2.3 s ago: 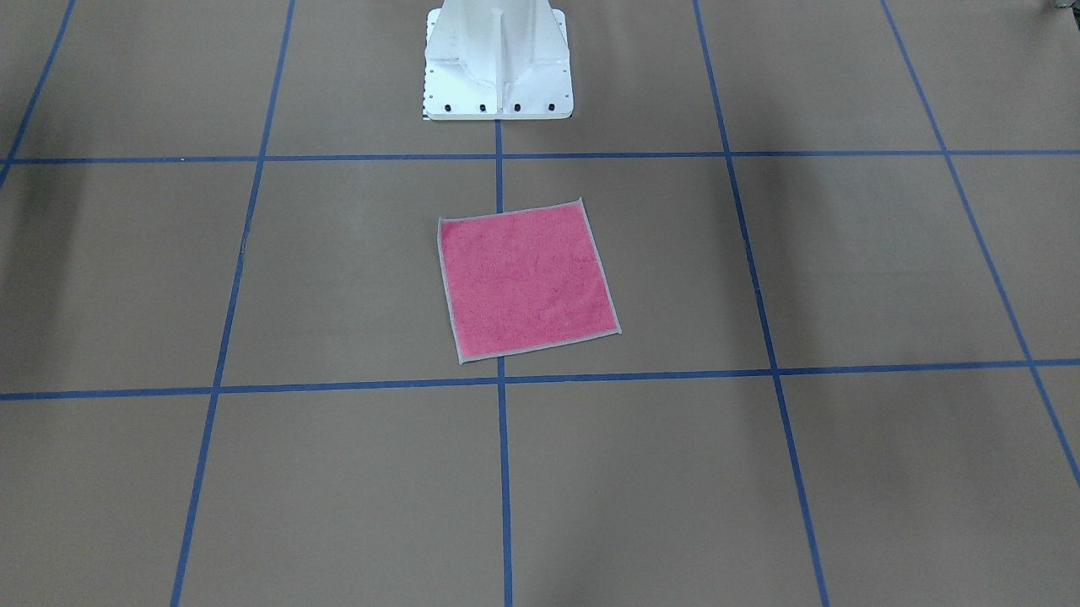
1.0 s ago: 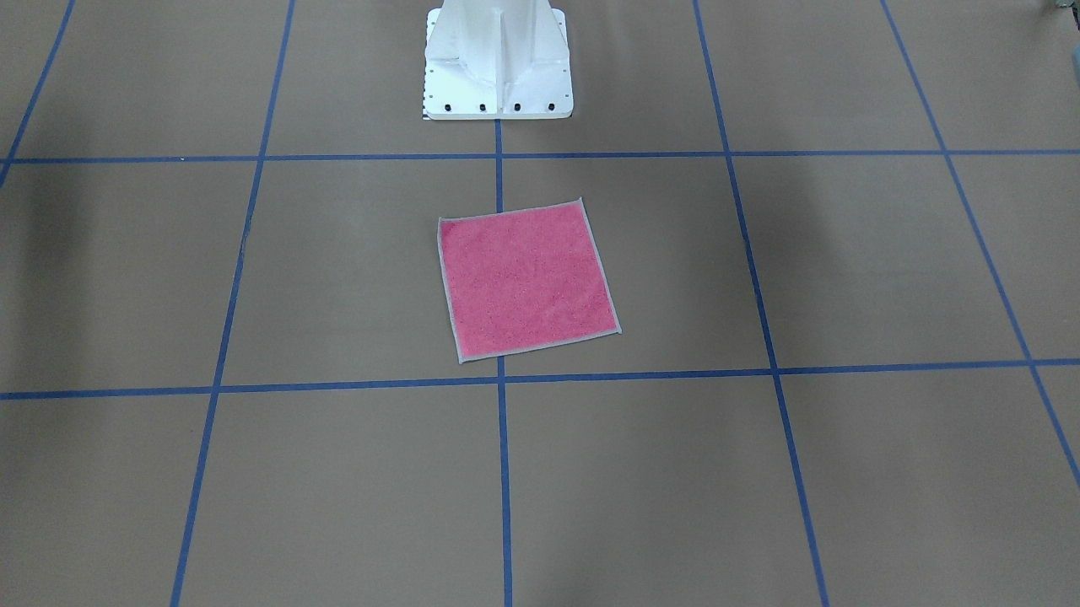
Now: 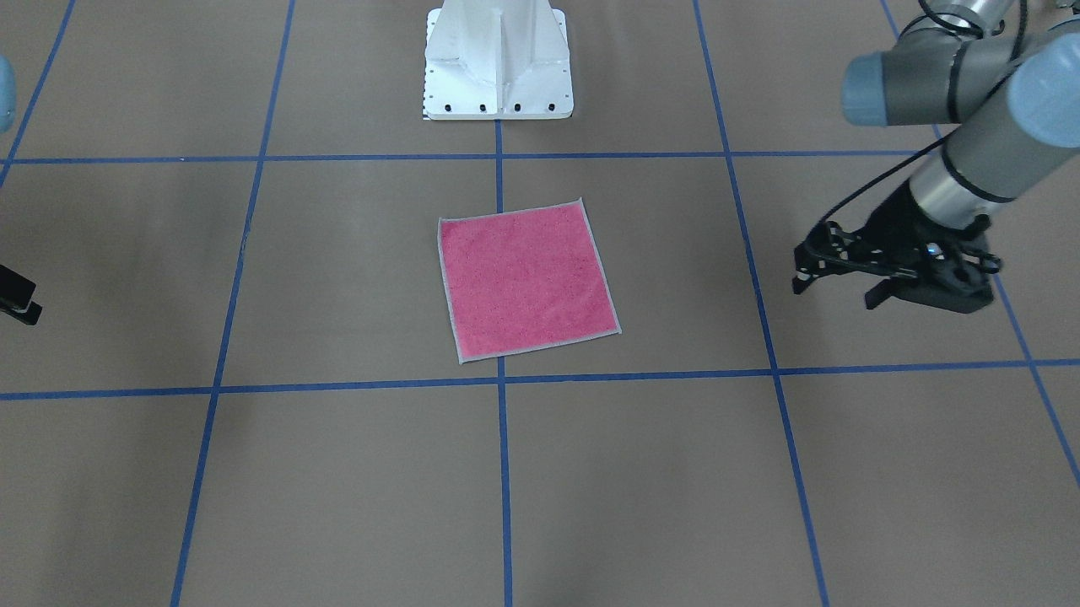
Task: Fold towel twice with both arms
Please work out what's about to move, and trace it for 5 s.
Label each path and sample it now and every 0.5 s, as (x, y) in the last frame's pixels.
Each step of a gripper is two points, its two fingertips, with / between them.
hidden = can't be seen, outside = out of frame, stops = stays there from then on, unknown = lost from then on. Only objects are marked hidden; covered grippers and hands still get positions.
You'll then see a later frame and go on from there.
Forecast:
robot's left gripper: (865, 303)/(798, 289) (703, 252)/(650, 249) (637, 226)/(591, 226) (615, 213)/(573, 214) (621, 211)/(580, 211) (618, 208)/(577, 208) stops
robot's right gripper: (35, 318)/outside (121, 305)/(49, 308) (186, 271)/(126, 279) (258, 262)/(214, 273) (354, 232)/(316, 244) (416, 212)/(377, 224) (448, 210)/(406, 220) (460, 208)/(418, 218) (467, 218)/(426, 226) (467, 221)/(432, 228) (460, 224)/(446, 226)

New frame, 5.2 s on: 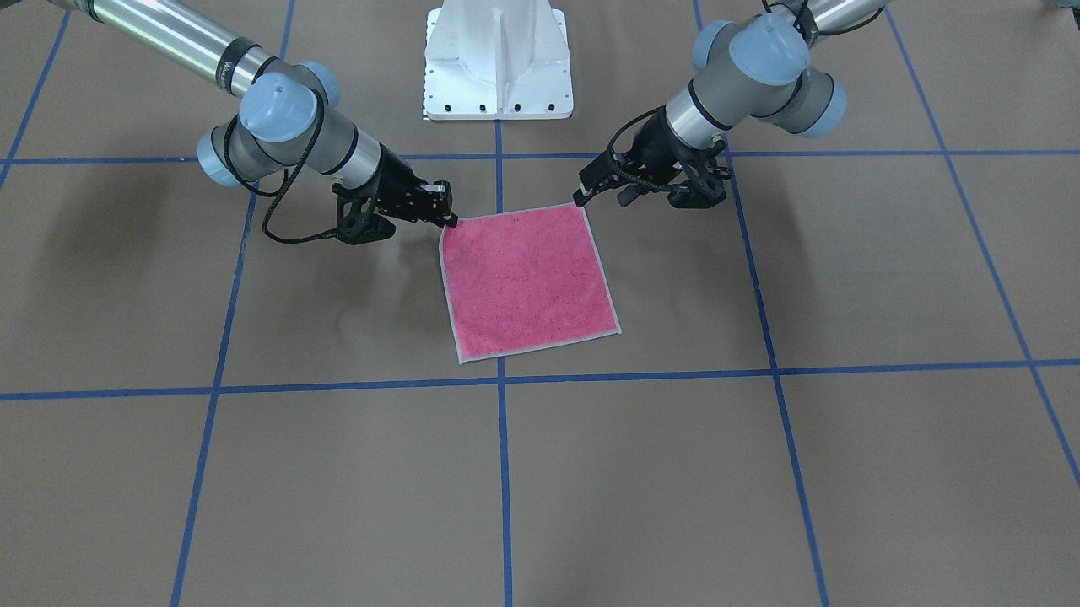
robot's left gripper: (617, 204)/(577, 203) (615, 204)/(575, 203) (604, 200)/(563, 200) (594, 198)/(554, 198) (584, 204)/(554, 205) (582, 207)/(557, 208) (573, 209)/(564, 209) (567, 207)/(567, 207) (566, 201)/(566, 201) (558, 206)/(558, 206) (566, 231)/(566, 231)
robot's right gripper: (458, 224)/(448, 226) (453, 224)/(453, 224) (455, 222)/(455, 222) (455, 221)/(455, 221) (455, 221)/(455, 221) (455, 220)/(455, 220) (454, 220)/(454, 221) (455, 211)/(454, 211) (448, 199)/(448, 199) (447, 205)/(447, 205) (436, 236)/(436, 236)

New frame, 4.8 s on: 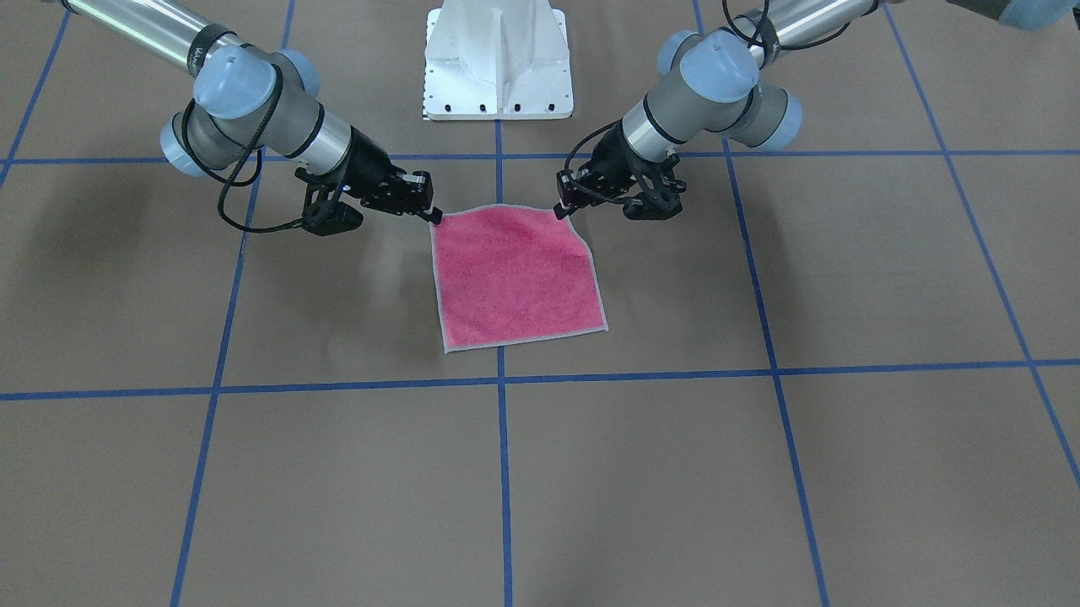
pink and grey towel: (515, 277) (517, 289) (520, 300) (522, 303) (523, 305) stops
robot's left gripper: (558, 216)/(558, 216) (573, 246)/(572, 246) (581, 258)/(580, 258) (586, 261)/(586, 261) (591, 268)/(591, 268) (596, 276)/(595, 276) (594, 281)/(594, 281) (594, 285)/(594, 285) (599, 284)/(587, 287) (615, 276)/(574, 285) (615, 279)/(574, 288)
robot's right gripper: (440, 220)/(440, 220) (438, 254)/(438, 254) (440, 281)/(440, 281) (452, 299)/(452, 299) (450, 308)/(450, 308) (448, 312)/(448, 312) (450, 313)/(449, 313) (449, 315)/(449, 315) (455, 317)/(445, 317) (472, 314)/(432, 312) (468, 316)/(424, 312)

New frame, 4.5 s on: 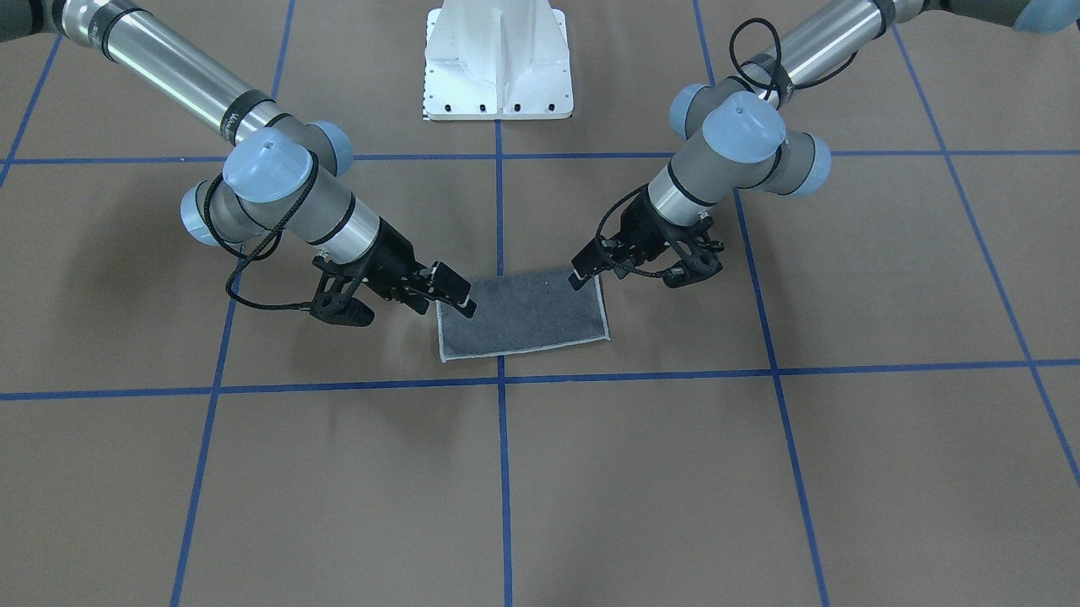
pink and grey towel: (523, 312) (523, 312) (523, 312) (523, 312) (520, 312) (510, 297) (514, 251) (519, 214) stops
robot's left gripper: (615, 276)/(574, 285) (615, 279)/(574, 288) (625, 288)/(582, 303) (628, 292)/(585, 308) (631, 293)/(588, 309) (636, 297)/(593, 313) (645, 298)/(602, 316) (653, 298)/(611, 316) (653, 297)/(611, 315) (648, 289)/(606, 305) (643, 275)/(601, 290)
robot's right gripper: (472, 314)/(432, 312) (468, 316)/(424, 312) (465, 305)/(421, 295) (468, 295)/(429, 285) (450, 292)/(447, 291) (427, 279)/(426, 279) (465, 194)/(464, 194) (519, 149)/(519, 149) (547, 152)/(535, 152) (553, 168)/(511, 168) (497, 216)/(449, 214)

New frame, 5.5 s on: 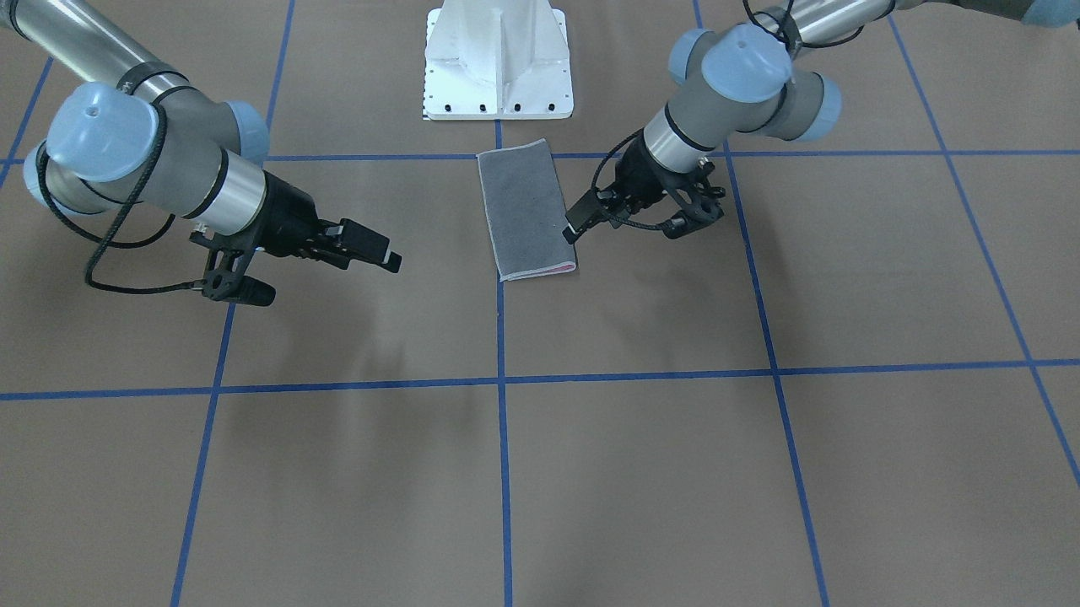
robot's left gripper: (610, 226)/(569, 240) (571, 164)/(530, 173) (562, 142)/(521, 149) (557, 138)/(519, 145) (553, 137)/(522, 144) (546, 138)/(517, 143) (543, 139)/(516, 144) (542, 143)/(519, 148) (540, 145)/(521, 149) (531, 148)/(530, 148) (527, 153)/(527, 153)
robot's right gripper: (400, 265)/(352, 264) (341, 295)/(295, 290) stops

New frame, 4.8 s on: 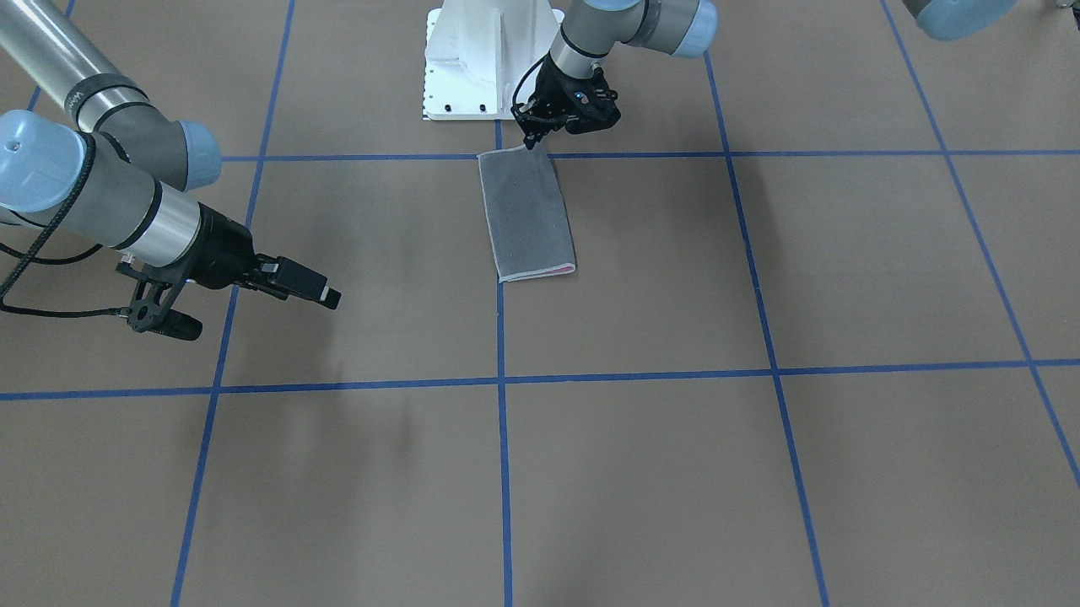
pink and grey towel: (526, 212) (529, 228) (529, 242) (526, 255) (526, 262) (532, 268) (537, 272) (543, 278) (548, 286) (554, 295) (564, 309)
robot's left gripper: (528, 148)/(528, 148) (527, 168)/(527, 168) (522, 199)/(521, 199) (504, 233)/(504, 233) (511, 258)/(510, 258) (516, 265)/(515, 265) (538, 271)/(537, 271) (545, 279)/(545, 280) (552, 289)/(552, 289) (561, 302)/(560, 302) (573, 316)/(572, 316)

